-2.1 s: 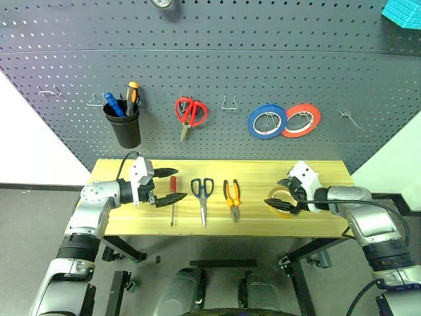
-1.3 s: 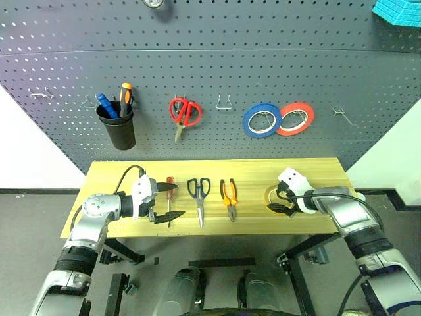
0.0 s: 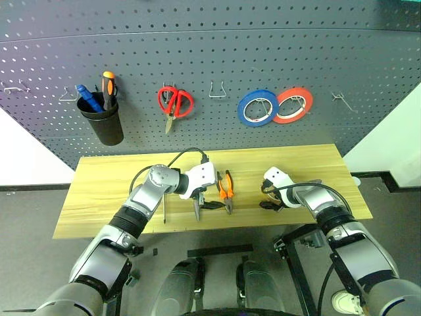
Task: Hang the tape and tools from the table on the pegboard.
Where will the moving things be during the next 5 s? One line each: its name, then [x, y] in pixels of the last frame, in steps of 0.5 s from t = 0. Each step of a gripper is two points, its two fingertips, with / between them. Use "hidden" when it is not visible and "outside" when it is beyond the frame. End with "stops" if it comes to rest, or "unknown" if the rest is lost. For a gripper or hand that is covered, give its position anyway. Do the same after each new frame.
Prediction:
yellow tape roll: [276, 190] [276, 184] [282, 155] [326, 104] [331, 105] [336, 106] [326, 111] [325, 110] [326, 108] stops
left gripper: [219, 182]/[226, 205] [216, 181]/[221, 207] [205, 156]/[208, 187] [196, 92]/[205, 128] [217, 97]/[230, 131] [239, 103]/[254, 135] [208, 124]/[222, 152] [175, 150]/[188, 174] [159, 171]/[168, 197] [148, 189]/[157, 216] [142, 201]/[150, 230]
right gripper: [266, 188]/[259, 204] [267, 188]/[264, 193] [275, 166]/[270, 170] [314, 118]/[310, 124] [317, 114]/[313, 119] [320, 110]/[317, 115] [292, 127]/[283, 136] [259, 149]/[243, 160] [235, 166]/[222, 173] [222, 178]/[211, 181] [221, 184]/[209, 188]

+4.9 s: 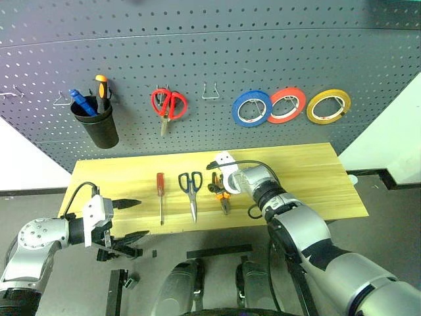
yellow tape roll: [328, 107] [326, 105] [326, 105] [326, 105] [326, 108] [326, 111] [326, 114] [325, 115] [323, 117] [323, 117] [331, 110]
orange-handled pliers: [222, 192] [220, 192] [218, 192] [216, 190] [212, 143] [208, 96] [206, 58] [211, 71] [214, 92] [215, 92] [218, 83]
left gripper: [141, 202]/[150, 231] [142, 196]/[151, 224] [143, 196]/[152, 224] [143, 196]/[153, 224] [143, 168]/[156, 193] [143, 140]/[160, 163] [144, 117]/[163, 138] [147, 120]/[166, 141] [151, 122]/[170, 142] [162, 159]/[180, 174] [178, 177]/[195, 189]
right gripper: [222, 184]/[209, 188] [220, 186]/[210, 189] [215, 192]/[207, 195] [218, 192]/[214, 196] [214, 148]/[208, 152] [210, 105]/[202, 109] [207, 70]/[197, 74] [212, 69]/[200, 74] [218, 73]/[203, 82] [249, 124]/[235, 147] [246, 141]/[238, 165]

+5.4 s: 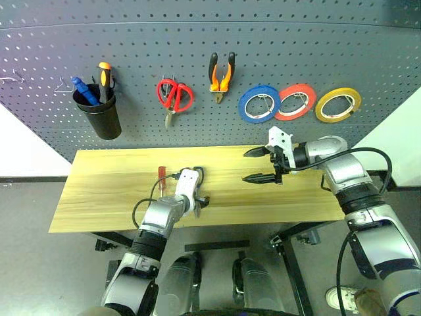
yellow tape roll: [338, 105] [338, 105] [339, 105] [344, 107] [344, 116] [343, 123] [339, 122] stops
orange-handled pliers: [221, 76] [220, 76] [222, 76] [227, 77] [233, 86] [237, 93] [232, 92] stops
blue-handled scissors: [193, 188] [193, 188] [183, 182] [177, 161] [177, 132] [185, 113] [191, 109] [182, 121] [181, 123] [182, 121] [180, 120]
red-handled screwdriver: [162, 190] [162, 190] [162, 190] [165, 190] [170, 192] [174, 193] [172, 194] stops
left gripper: [190, 192]/[208, 201] [189, 196]/[199, 199] [180, 192]/[185, 194] [170, 177]/[176, 179] [168, 151]/[174, 154] [173, 134]/[178, 138] [177, 128]/[182, 132] [170, 138]/[176, 142] [170, 140]/[175, 144] [170, 139]/[175, 142] [168, 137]/[173, 141]
right gripper: [243, 155]/[241, 179] [242, 153]/[242, 178] [242, 149]/[242, 174] [242, 128]/[240, 156] [245, 103]/[240, 131] [248, 84]/[240, 112] [252, 87]/[243, 114] [255, 90]/[245, 117] [256, 92]/[246, 119] stops

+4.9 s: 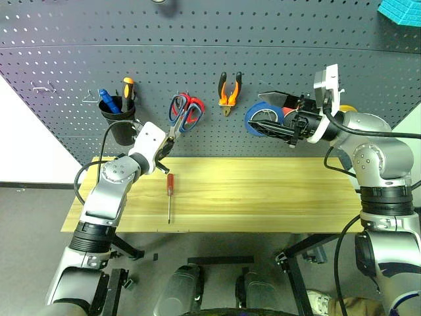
yellow tape roll: [337, 122] [337, 121] [336, 120] [337, 118] [349, 104] [351, 101] [352, 104] [355, 109] [345, 123] [342, 123] [337, 122]
orange-handled pliers: [229, 93] [229, 93] [228, 93] [229, 90] [231, 71] [231, 67] [233, 70] [237, 74] [239, 90] [237, 90] [232, 92]
blue-handled scissors: [182, 119] [179, 119] [185, 118] [188, 115] [185, 100] [178, 95] [186, 98] [191, 102] [197, 113] [197, 114] [191, 115]
red-handled screwdriver: [170, 196] [170, 195] [169, 195] [169, 193] [166, 184] [164, 183] [155, 160] [140, 122] [108, 41] [108, 53] [106, 75]
left gripper: [170, 137]/[175, 141] [162, 140]/[170, 144] [154, 157]/[166, 160] [151, 170]/[166, 172] [156, 180]/[171, 182] [162, 173]/[170, 174] [154, 148]/[162, 149] [140, 111]/[147, 112] [99, 22]/[109, 20] [98, 35]/[110, 34] [122, 74]/[135, 83]
right gripper: [258, 95]/[247, 122] [252, 103]/[243, 130] [240, 123]/[233, 149] [229, 144]/[225, 169] [220, 158]/[219, 181] [222, 159]/[221, 182] [227, 129]/[224, 156] [236, 95]/[230, 123] [249, 68]/[239, 93] [251, 70]/[242, 95] [251, 93]/[242, 117]

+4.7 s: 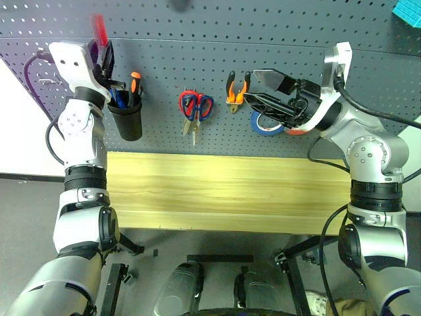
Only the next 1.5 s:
yellow tape roll: [341, 123] [335, 121] stops
orange-handled pliers: [236, 91] [229, 92] [224, 93] [226, 95]
blue-handled scissors: [197, 115] [188, 116] [180, 117] [182, 119]
red-handled screwdriver: [108, 58] [105, 86] [103, 109] [105, 110]
left gripper: [97, 39]/[111, 40] [138, 97]/[151, 111] [168, 146]/[181, 171] [151, 167]/[163, 191]
right gripper: [253, 71]/[243, 95] [250, 108]/[241, 131] [249, 141]/[241, 164] [250, 141]/[241, 164]

